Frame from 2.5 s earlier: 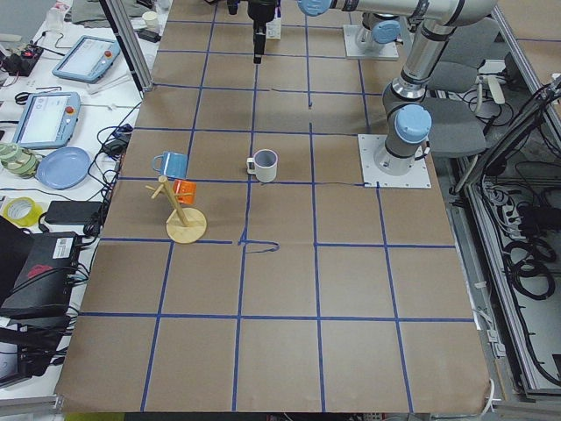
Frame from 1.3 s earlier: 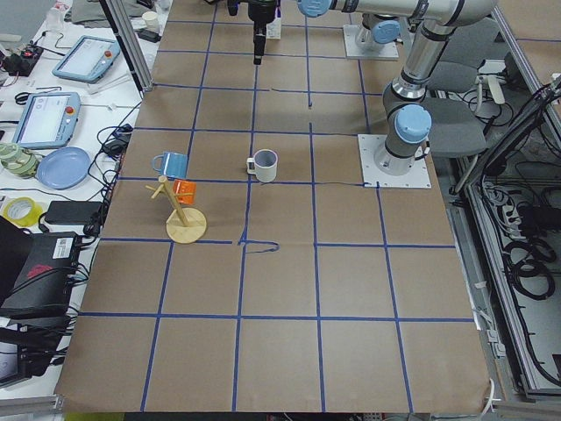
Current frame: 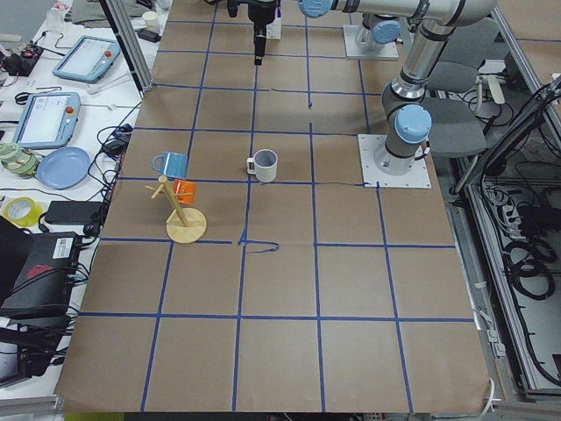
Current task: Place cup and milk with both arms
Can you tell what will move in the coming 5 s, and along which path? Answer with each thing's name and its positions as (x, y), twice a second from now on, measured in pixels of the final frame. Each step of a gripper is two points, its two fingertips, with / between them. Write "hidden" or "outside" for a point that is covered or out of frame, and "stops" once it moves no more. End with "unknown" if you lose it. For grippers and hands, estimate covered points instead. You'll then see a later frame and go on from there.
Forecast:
white mug: (264, 166) (264, 166) (264, 166) (264, 166) (264, 166) (261, 151) (256, 129) (259, 109) (275, 95) (286, 85) (289, 84)
robot's left gripper: (258, 66)/(258, 49) (262, 74)/(260, 56) (266, 120)/(265, 100) (266, 155)/(266, 136) (271, 162)/(270, 145) (267, 157)/(267, 154) (258, 135)/(258, 134) (260, 92)/(260, 91) (277, 75)/(277, 73) (287, 78)/(287, 77) (292, 76)/(292, 75)

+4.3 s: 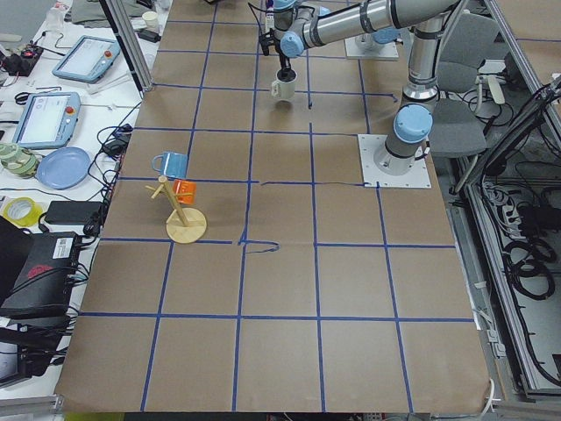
robot's left gripper: (285, 77)/(284, 76) (292, 76)/(291, 75) (290, 73)/(289, 71) (280, 78)/(275, 64) (267, 88)/(265, 71) (256, 69)/(257, 50) stops
robot's right gripper: outside outside outside outside outside outside outside (275, 4)/outside (275, 6)/outside (274, 3)/outside (273, 7)/(272, 2)

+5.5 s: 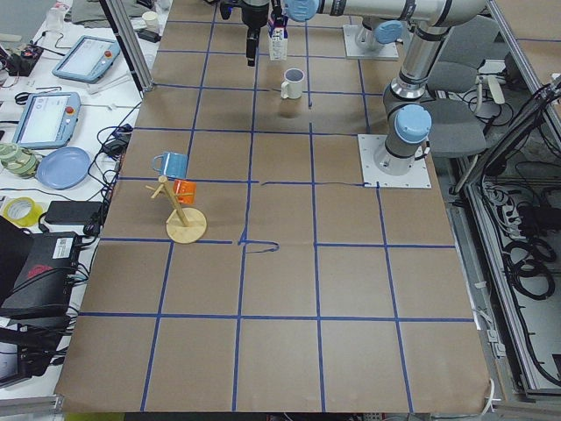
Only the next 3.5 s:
blue and white milk carton: (278, 39) (286, 51) (291, 58) stops
robot's right gripper: (280, 24)/(280, 20) (291, 45)/(292, 40) (295, 51)/(295, 46) (296, 52)/(296, 47) (286, 40)/(287, 26) outside outside outside

